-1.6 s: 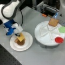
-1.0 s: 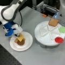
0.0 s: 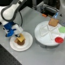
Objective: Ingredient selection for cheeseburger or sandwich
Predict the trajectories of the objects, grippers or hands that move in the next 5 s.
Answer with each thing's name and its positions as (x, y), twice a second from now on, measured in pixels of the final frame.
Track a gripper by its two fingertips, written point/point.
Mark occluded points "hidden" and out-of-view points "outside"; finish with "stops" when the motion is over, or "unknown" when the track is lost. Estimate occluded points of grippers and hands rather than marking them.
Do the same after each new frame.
yellow cheese slice: (21, 38) (22, 39) (23, 41) stops
gripper: (19, 37)/(19, 37) (19, 38)/(20, 37) (18, 38)/(21, 37) (17, 37)/(22, 36) (17, 33)/(23, 34) (29, 31)/(35, 35) (44, 27)/(50, 32) (50, 24)/(57, 30) (49, 25)/(57, 31) (48, 26)/(55, 31) (48, 26)/(55, 31)

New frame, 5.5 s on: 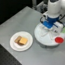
bread slice: hidden hidden hidden hidden hidden (53, 22) hidden hidden (41, 24) stops
green lettuce leaf: (62, 30) (62, 30) (62, 30) (62, 30) (62, 30) (62, 30) (62, 27) hidden hidden hidden hidden
red tomato slice: (59, 40) (59, 40) (59, 40) (59, 40) (59, 40) (59, 40) (61, 38) (63, 34) (62, 30) (62, 29) (62, 29)
gripper: (49, 27)/(55, 32) (49, 27)/(55, 31) (48, 27)/(55, 32) (47, 28)/(53, 32) (46, 29)/(52, 33) (45, 29)/(52, 34) (45, 30)/(53, 33) (45, 31)/(54, 32) (44, 32)/(53, 30) (45, 35)/(52, 31) (45, 35)/(51, 31)

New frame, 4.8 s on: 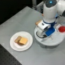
gripper: (45, 35)/(51, 31) (44, 35)/(51, 30) (45, 29)/(54, 27) (46, 26)/(56, 27) (41, 21)/(49, 24) (36, 15)/(42, 18) (36, 16)/(41, 18) (38, 19)/(41, 18) (39, 21)/(41, 19) (39, 22)/(41, 19) (39, 22)/(41, 20)

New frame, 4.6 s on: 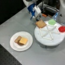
bread slice: (41, 24) (41, 24) (41, 24) (41, 24) (41, 24) (40, 24) (37, 22) (35, 21) (33, 22) (28, 26) (25, 32)
gripper: (39, 22)/(41, 19) (39, 22)/(41, 20) (39, 23)/(42, 21) (39, 23)/(42, 21) (39, 24)/(41, 22) (39, 23)/(39, 22) (38, 22)/(38, 21) (33, 19)/(34, 19) (31, 20)/(31, 19) (27, 24)/(27, 24) (21, 31)/(22, 30)

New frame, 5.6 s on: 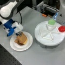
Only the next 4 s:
bread slice: (22, 38) (22, 39) (25, 41) (25, 41) stops
brown burger patty: (21, 42) (21, 42) (21, 43) (23, 44) stops
gripper: (20, 36)/(21, 36) (20, 38)/(21, 37) (20, 37)/(21, 37) (19, 38)/(23, 36) (18, 38)/(23, 36) (15, 34)/(20, 33) (14, 31)/(21, 33) (23, 27)/(30, 31) (31, 21)/(39, 26)

